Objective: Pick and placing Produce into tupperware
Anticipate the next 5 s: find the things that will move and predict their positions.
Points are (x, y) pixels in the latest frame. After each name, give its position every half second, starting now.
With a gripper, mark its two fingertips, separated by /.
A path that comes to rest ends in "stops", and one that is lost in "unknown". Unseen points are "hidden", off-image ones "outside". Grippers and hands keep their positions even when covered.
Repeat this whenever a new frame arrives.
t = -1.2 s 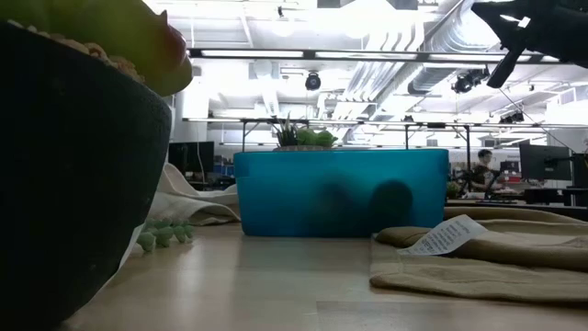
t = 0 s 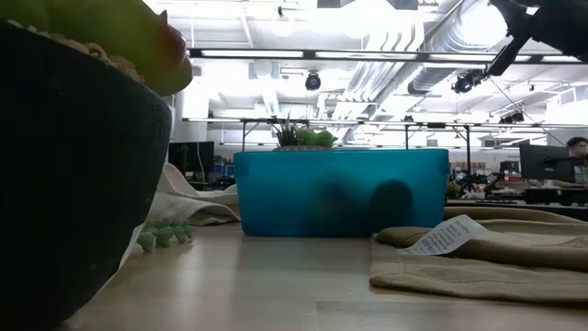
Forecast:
robot's right gripper: outside outside (457, 46)/(457, 46) (449, 83)/(449, 83) (451, 92)/(451, 92) stops

